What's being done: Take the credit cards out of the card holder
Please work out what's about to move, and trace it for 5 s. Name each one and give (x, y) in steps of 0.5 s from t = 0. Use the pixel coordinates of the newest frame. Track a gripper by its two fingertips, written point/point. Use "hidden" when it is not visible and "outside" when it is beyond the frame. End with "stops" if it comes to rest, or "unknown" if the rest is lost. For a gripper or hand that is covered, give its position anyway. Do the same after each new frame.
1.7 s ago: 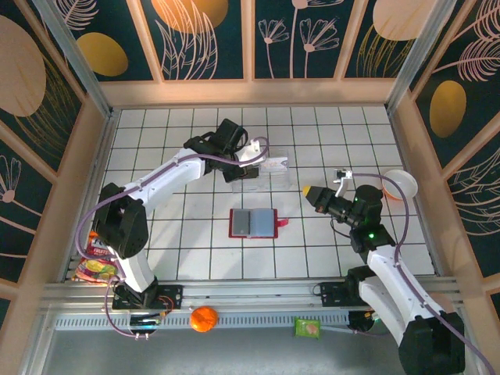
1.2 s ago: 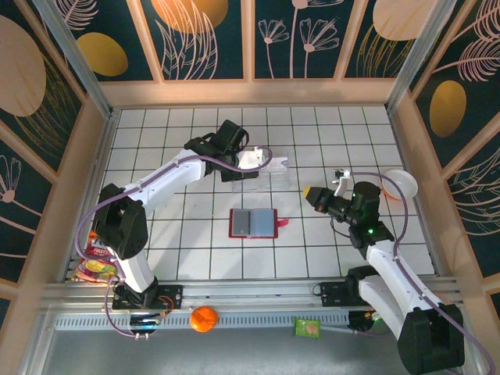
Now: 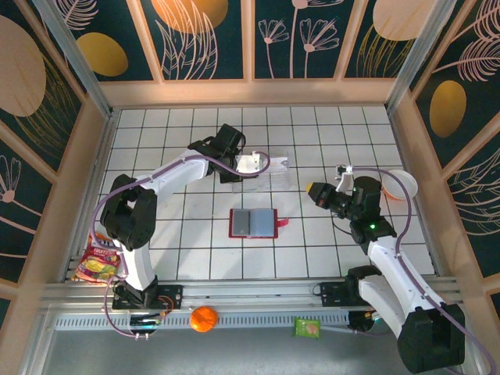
robot's left gripper: (240, 171)/(240, 171) (240, 171)/(240, 171) (241, 172)/(241, 172) (241, 165)/(241, 168) (232, 123)/(237, 129) (173, 139)/(203, 136) (172, 179)/(197, 172) (185, 186)/(206, 181) (224, 215)/(229, 215) (232, 223)/(232, 223) (232, 223)/(232, 223)
robot's right gripper: (307, 186)/(307, 187) (307, 186)/(307, 187) (307, 186)/(307, 187) (307, 186)/(307, 187) (286, 195)/(292, 196) (238, 214)/(248, 211) (233, 226)/(242, 221) (240, 223)/(240, 223) (241, 218)/(241, 218) (242, 222)/(242, 222) (248, 219)/(248, 219)

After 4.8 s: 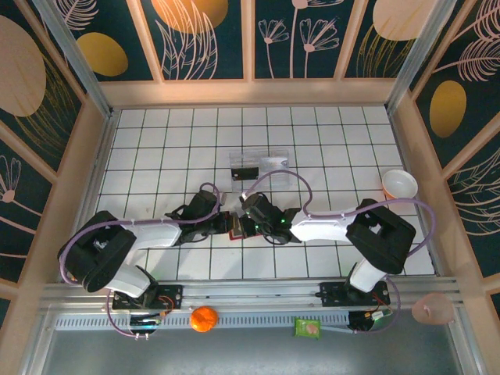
robot's left gripper: (232, 223)/(232, 223) (233, 222)/(233, 222) (254, 222)/(254, 222) (264, 229)/(267, 230) (237, 217)/(239, 217) (231, 220)/(231, 220) stops
robot's right gripper: (243, 221)/(243, 221) (263, 217)/(275, 217) (275, 210)/(289, 211) (280, 208)/(292, 209) (253, 214)/(259, 213) (245, 221)/(249, 221) (245, 222)/(250, 222) (245, 222)/(250, 222) (246, 218)/(253, 218) (248, 210)/(252, 210) (248, 217)/(253, 217)

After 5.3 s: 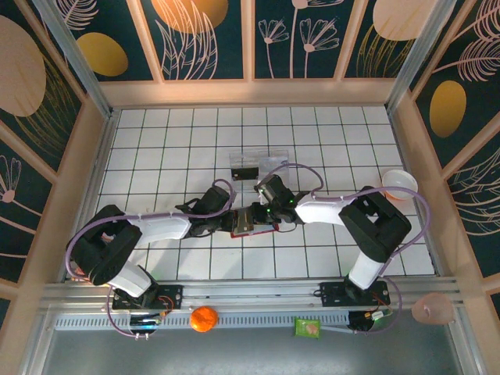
black credit card: (244, 220) (245, 219) (253, 210) (261, 200) (256, 188) (252, 185) (250, 182) (253, 168) (254, 157) (246, 166) (245, 170)
robot's left gripper: (235, 221)/(235, 221) (236, 219)/(236, 219) (236, 219)/(236, 219) (234, 205)/(239, 206) (238, 187)/(244, 188) (242, 187)/(244, 188) (243, 188)/(243, 188) (246, 174)/(246, 174) (244, 164)/(244, 164) (235, 166)/(235, 166) (241, 171)/(241, 171)
robot's right gripper: (248, 218)/(253, 218) (252, 218)/(252, 218) (257, 218)/(257, 218) (268, 203)/(268, 203) (265, 189)/(265, 189) (260, 183)/(260, 183) (257, 182)/(257, 182) (271, 180)/(272, 179) (291, 184)/(293, 184) stops

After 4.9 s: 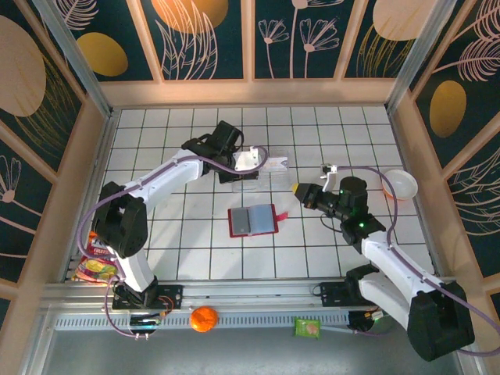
robot's left gripper: (240, 170)/(240, 170) (240, 173)/(240, 173) (240, 170)/(240, 170) (240, 171)/(240, 171) (238, 172)/(238, 172) (236, 159)/(238, 165) (218, 118)/(228, 126) (177, 149)/(203, 143) (173, 176)/(197, 167) (187, 181)/(204, 176) (217, 215)/(223, 214)
robot's right gripper: (293, 187)/(294, 187) (293, 184)/(294, 184) (293, 184)/(294, 184) (293, 184)/(294, 184) (293, 184)/(294, 184) (293, 184)/(294, 184) (271, 196)/(278, 196) (237, 226)/(245, 221) (234, 230)/(241, 224) (238, 226)/(238, 226) (238, 220)/(238, 220)

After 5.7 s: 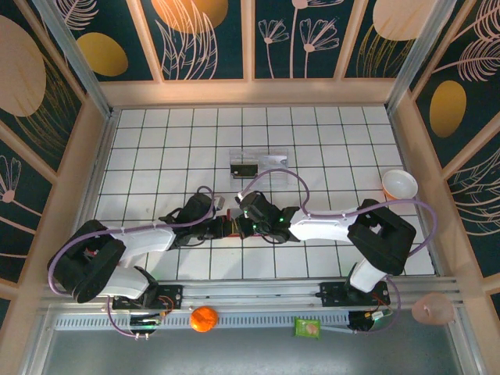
robot's left gripper: (232, 228)/(232, 228) (233, 230)/(233, 230) (234, 230)/(234, 230) (243, 227)/(243, 227) (268, 241)/(268, 241) (247, 207)/(250, 207) (239, 215)/(242, 215) (238, 212)/(244, 213) (239, 221)/(241, 221) (241, 224)/(242, 224) (241, 224)/(241, 224)
robot's right gripper: (239, 222)/(239, 222) (241, 223)/(241, 223) (265, 226)/(272, 225) (275, 223)/(287, 224) (281, 216)/(292, 218) (266, 220)/(270, 220) (270, 230)/(271, 230) (259, 215)/(265, 214) (248, 214)/(254, 214) (248, 217)/(254, 219) (248, 221)/(254, 222)

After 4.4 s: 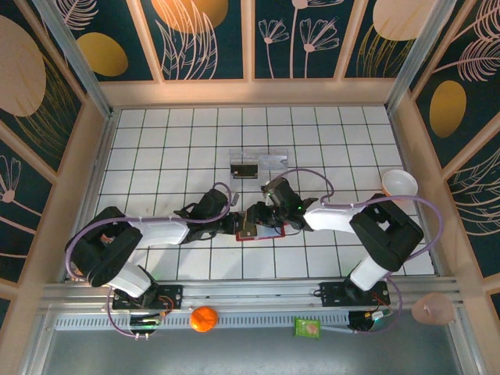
robot's right gripper: (248, 217)/(254, 219) (248, 221)/(254, 222) (250, 221)/(256, 222) (254, 220)/(260, 221) (256, 221)/(261, 222) (258, 222)/(258, 222) (264, 222)/(264, 222) (257, 227)/(259, 228) stops

